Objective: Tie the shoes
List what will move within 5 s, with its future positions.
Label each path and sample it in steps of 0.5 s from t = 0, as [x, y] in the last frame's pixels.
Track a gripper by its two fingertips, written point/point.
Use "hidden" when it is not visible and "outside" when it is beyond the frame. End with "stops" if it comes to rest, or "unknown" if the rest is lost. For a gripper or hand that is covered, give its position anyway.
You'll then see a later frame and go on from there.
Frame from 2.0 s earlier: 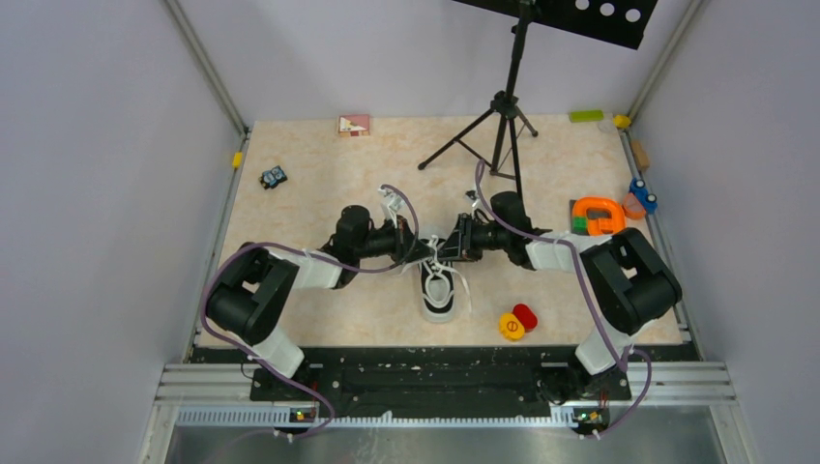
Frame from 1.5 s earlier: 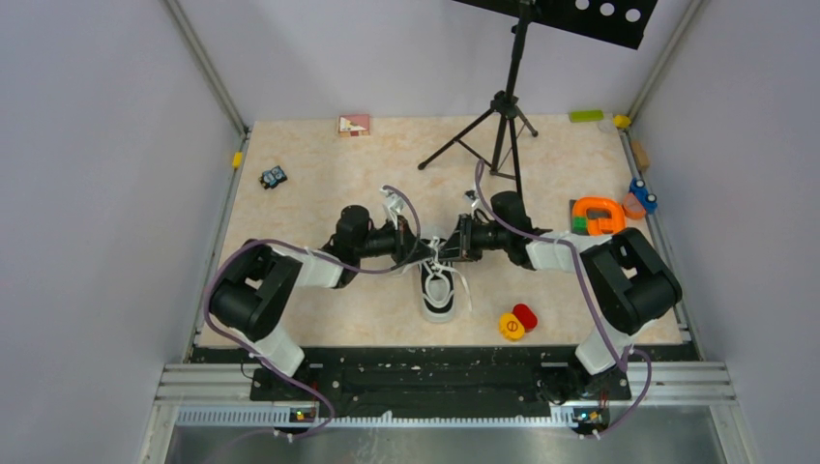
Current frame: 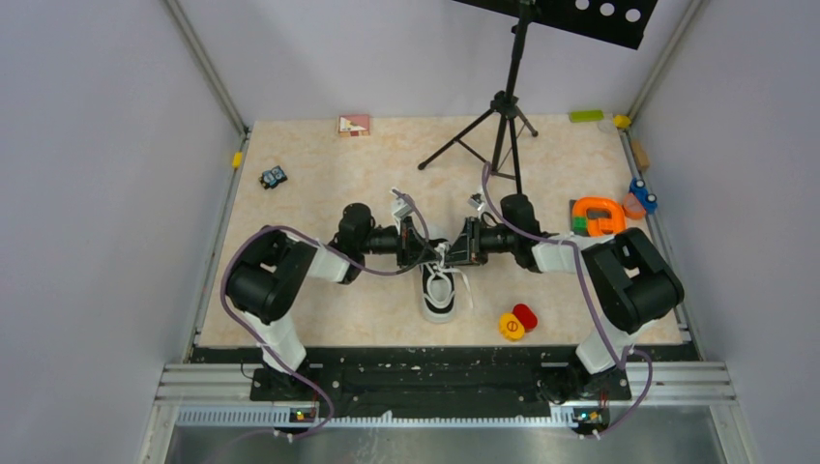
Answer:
robot's right gripper: [437, 261]/[438, 262] [436, 261]/[438, 262] [433, 255]/[435, 256] [434, 261]/[436, 262] [433, 259]/[436, 260] [432, 260]/[432, 260] [437, 260]/[437, 260] [442, 255]/[442, 255] [443, 247]/[443, 247] [444, 241]/[448, 241] [448, 250]/[453, 249]

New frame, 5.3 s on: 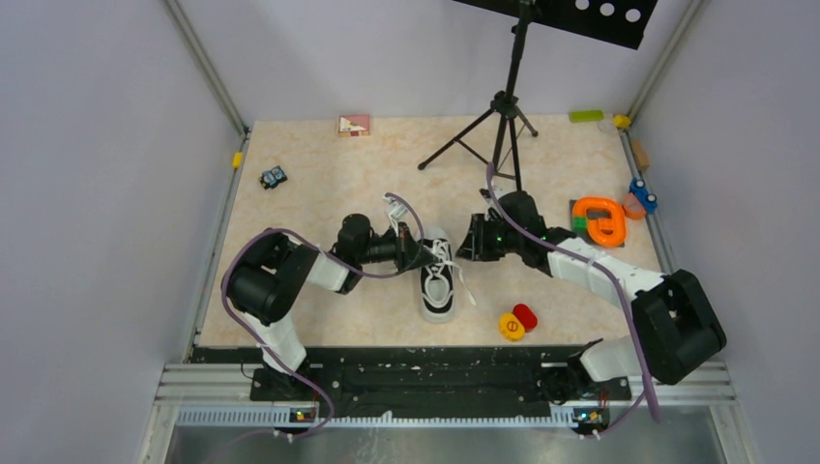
robot's right gripper: [457, 254]/[463, 254] [460, 269]/[468, 266] [460, 278]/[468, 275] [466, 286]/[467, 286] [463, 281]/[463, 281] [455, 268]/[463, 264] [451, 266]/[458, 262] [452, 264]/[452, 264] stops

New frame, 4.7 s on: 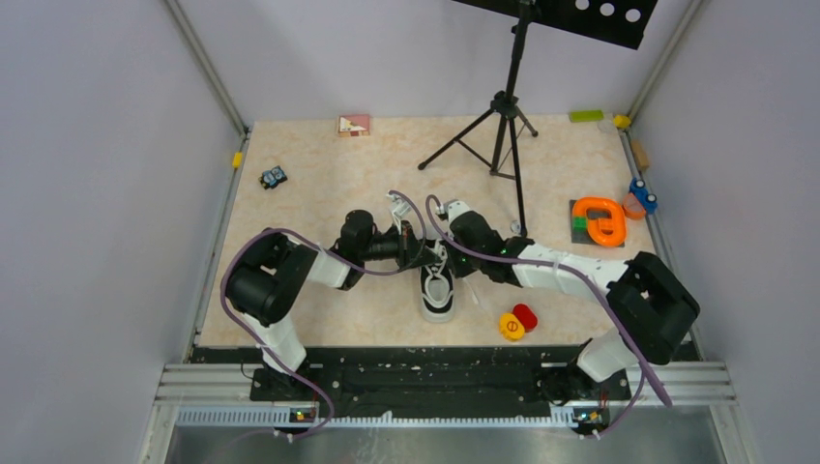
robot's right gripper: [449, 264]/[449, 264] [447, 262]/[451, 260] [445, 264]/[453, 260] [448, 261]/[456, 258] [443, 258]/[452, 255] [468, 241]/[478, 240] [449, 249]/[457, 248] [451, 266]/[458, 265] [447, 250]/[459, 249] [442, 242]/[456, 245] [439, 249]/[447, 252]

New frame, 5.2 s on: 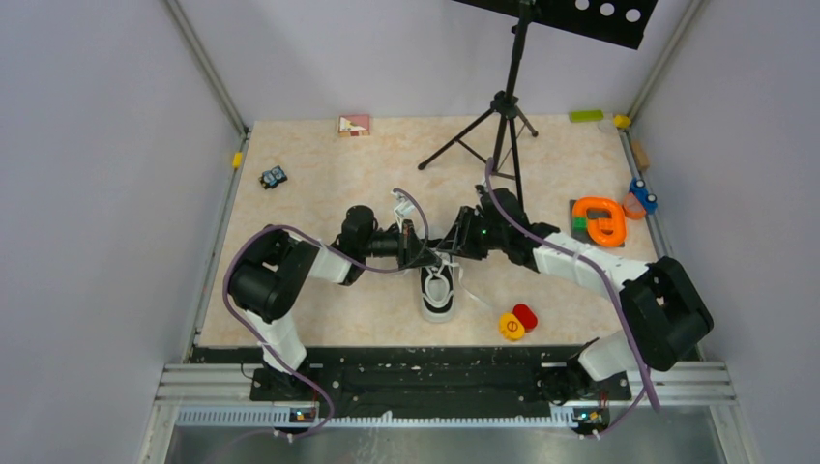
robot's right gripper: [438, 248]/[447, 251] [439, 241]/[440, 241] [437, 243]/[437, 243] [431, 246]/[431, 246] [428, 242]/[428, 242] [462, 226]/[470, 229] [457, 254]/[459, 255] [445, 276]/[446, 276] [447, 259]/[458, 258] [431, 251]/[441, 247] [436, 253]/[436, 253]

